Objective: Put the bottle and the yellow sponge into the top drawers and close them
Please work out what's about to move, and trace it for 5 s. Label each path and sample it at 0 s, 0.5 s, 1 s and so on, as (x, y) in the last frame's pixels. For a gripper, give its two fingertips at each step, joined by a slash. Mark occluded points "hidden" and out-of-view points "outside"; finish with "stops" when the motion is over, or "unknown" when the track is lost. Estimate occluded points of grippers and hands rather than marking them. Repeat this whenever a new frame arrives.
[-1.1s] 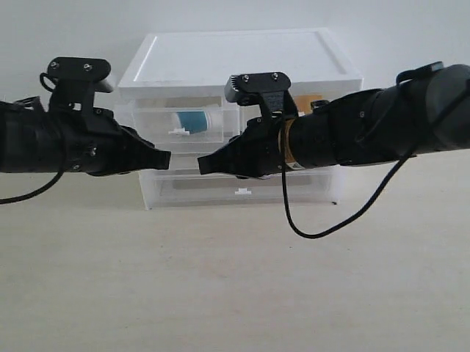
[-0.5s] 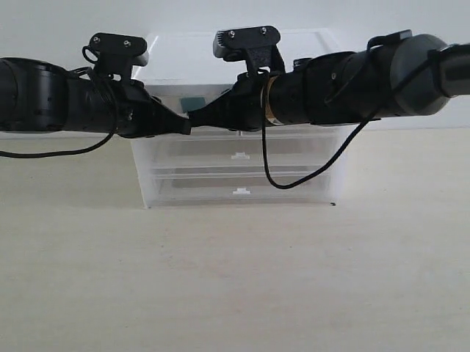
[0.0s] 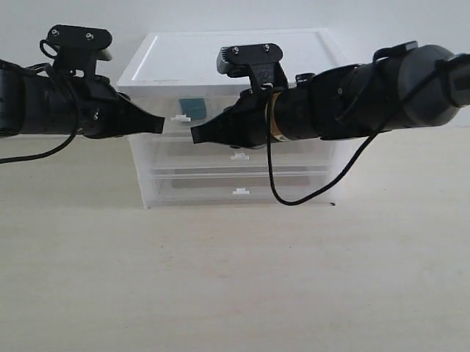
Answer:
robot's left gripper: (139, 116)/(141, 116) (126, 155)/(129, 155) (139, 219)/(140, 220) (132, 207)/(134, 208) outside outside stops
robot's right gripper: (216, 129)/(216, 129) (254, 146)/(254, 146) (273, 187)/(273, 187) (272, 187)/(272, 187) (272, 187)/(272, 187) (272, 188)/(272, 188) (272, 188)/(272, 188) (272, 188)/(272, 188) (272, 188)/(272, 188) (272, 188)/(272, 188) outside

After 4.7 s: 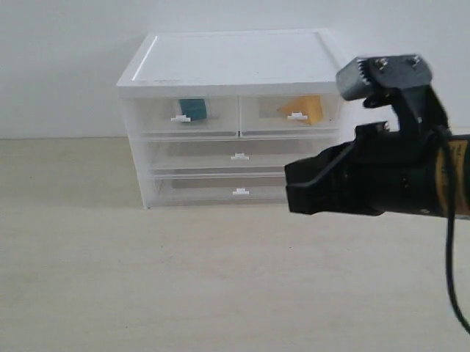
robot's right gripper: (286, 167)/(286, 167) outside outside outside outside outside stops

